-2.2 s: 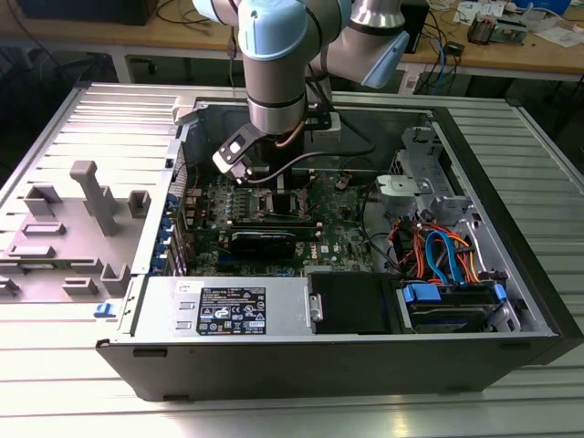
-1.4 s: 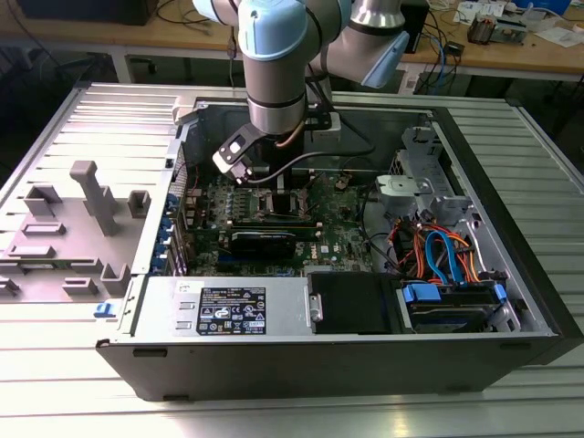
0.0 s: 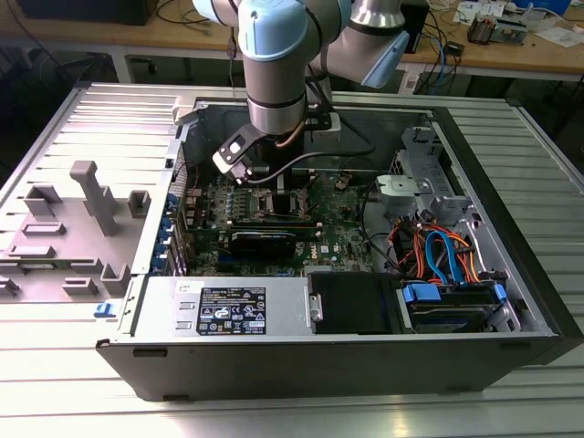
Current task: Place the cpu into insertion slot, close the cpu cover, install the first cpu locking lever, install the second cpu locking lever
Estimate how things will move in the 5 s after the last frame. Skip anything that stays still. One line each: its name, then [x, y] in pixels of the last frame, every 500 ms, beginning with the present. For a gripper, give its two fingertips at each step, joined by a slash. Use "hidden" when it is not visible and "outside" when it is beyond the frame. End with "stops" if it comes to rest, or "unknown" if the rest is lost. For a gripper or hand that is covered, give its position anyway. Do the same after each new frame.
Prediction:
gripper: [283, 215]/[282, 197] [283, 217]/[282, 195] [283, 217]/[282, 195] [283, 216]/[282, 195] [283, 215]/[283, 193] [284, 212]/[283, 190] [285, 205]/[285, 190] [285, 200]/[285, 195] stops

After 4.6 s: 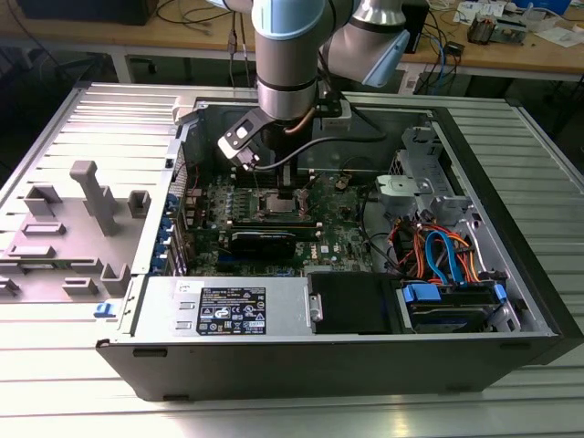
gripper: [286, 198]/[286, 197] [286, 198]/[286, 197] [287, 197]/[287, 197] [287, 197]/[287, 197] [287, 197]/[287, 197] [288, 197]/[288, 197] [288, 197]/[288, 197] [288, 196]/[288, 196] [289, 187]/[289, 187] [289, 183]/[289, 183] [290, 177]/[290, 176]

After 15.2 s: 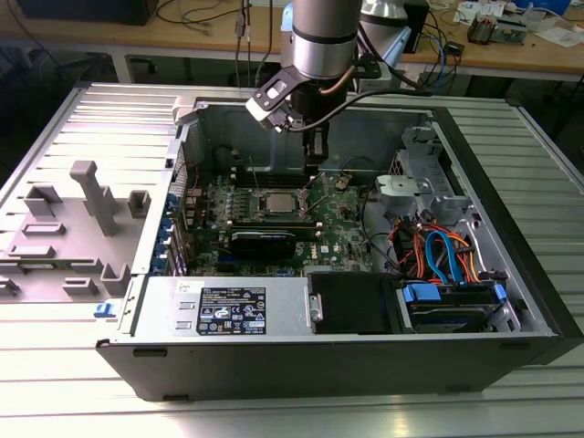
gripper: [311, 173]/[311, 173] [312, 173]/[312, 173] [313, 173]/[313, 173] [314, 173]/[314, 173] [315, 173]/[315, 173] [317, 173]/[317, 173] [319, 173]/[319, 173] [321, 173]/[321, 173] [325, 173]/[325, 173] stops

